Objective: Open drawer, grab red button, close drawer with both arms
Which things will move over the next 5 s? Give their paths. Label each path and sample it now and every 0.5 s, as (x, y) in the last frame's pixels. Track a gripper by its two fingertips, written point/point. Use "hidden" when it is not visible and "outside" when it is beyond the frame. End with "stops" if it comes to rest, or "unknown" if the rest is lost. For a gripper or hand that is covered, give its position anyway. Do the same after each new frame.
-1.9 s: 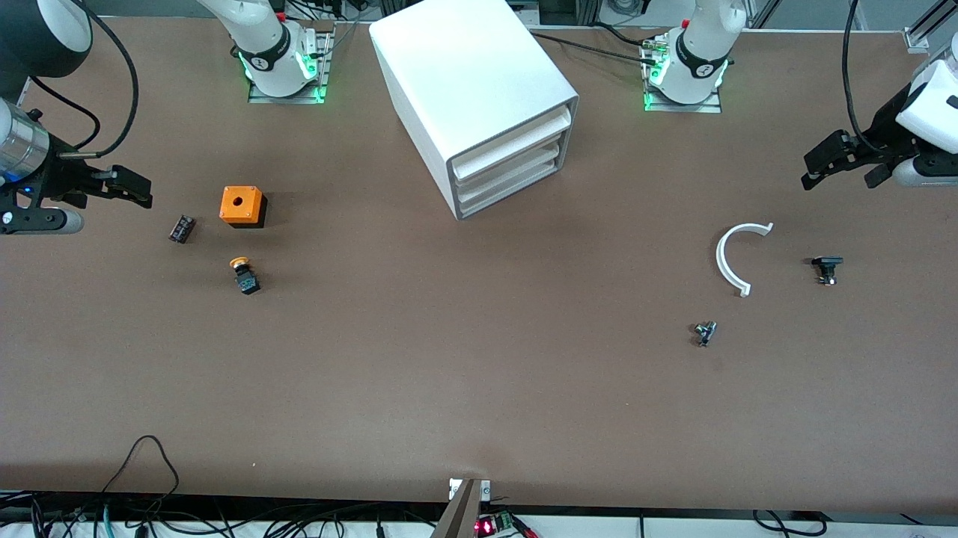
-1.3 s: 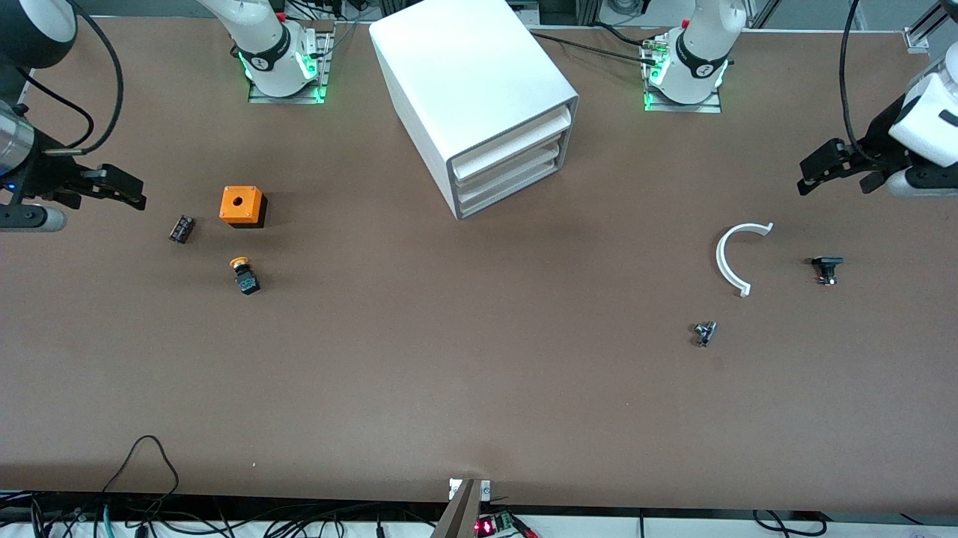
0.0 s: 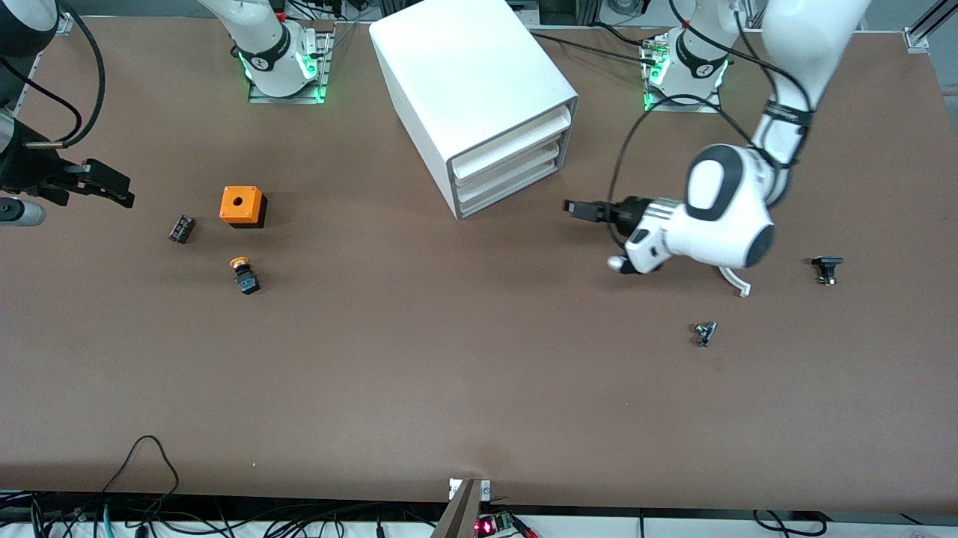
white drawer: (488, 117) (488, 117) (489, 118) (490, 120) (515, 162) (526, 180) (531, 190) stops
red push button: hidden hidden hidden hidden (510, 177) (521, 196) (527, 206) stops
robot's left gripper: (568, 206)/(597, 206) (520, 163)/(546, 171) (511, 152)/(535, 161) (512, 148)/(524, 154) (549, 208)/(556, 212) (584, 250)/(605, 258) (719, 234)/(761, 252) (822, 190)/(883, 201) stops
robot's right gripper: (68, 200)/(128, 202) (66, 200)/(127, 202) (65, 200)/(126, 202) (66, 199)/(126, 201) (71, 199)/(132, 201) (146, 218)/(203, 212) (298, 232)/(345, 210) (450, 224)/(479, 184) (512, 230)/(523, 187) (525, 225)/(525, 184) (526, 231)/(523, 190)

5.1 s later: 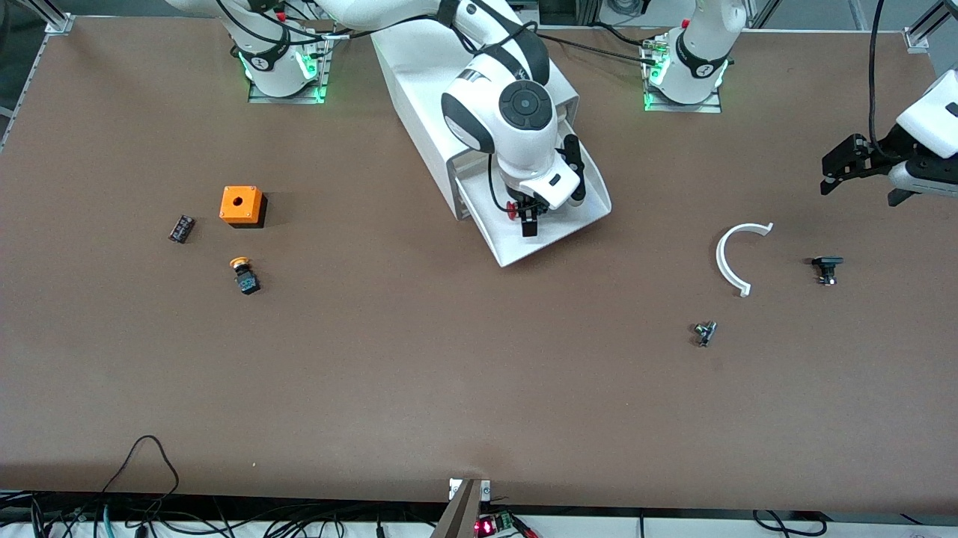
white drawer: (531, 190) (531, 190) (531, 190) (531, 190) (531, 190) (527, 182) (513, 158) (502, 140) (494, 127) (488, 117) (488, 117)
red push button: (527, 206) (528, 209) (529, 209) (506, 214) (370, 272) (304, 275) stops
robot's left gripper: (824, 191)/(886, 201) (822, 191)/(884, 201) (820, 190)/(883, 202) (788, 202)/(847, 209) (648, 252)/(695, 248) (592, 264)/(632, 254) (546, 233)/(583, 224) (504, 188)/(541, 180) (539, 222)/(577, 213) (687, 237)/(739, 239) (810, 182)/(871, 192)
robot's right gripper: (527, 231)/(524, 191) (529, 224)/(526, 197) (533, 221)/(529, 203) (511, 229)/(514, 208) (371, 288)/(391, 274) (289, 281)/(310, 278) (290, 279)/(309, 279) (284, 271)/(315, 273) (248, 254)/(297, 257) (187, 240)/(241, 246) (94, 210)/(155, 217)

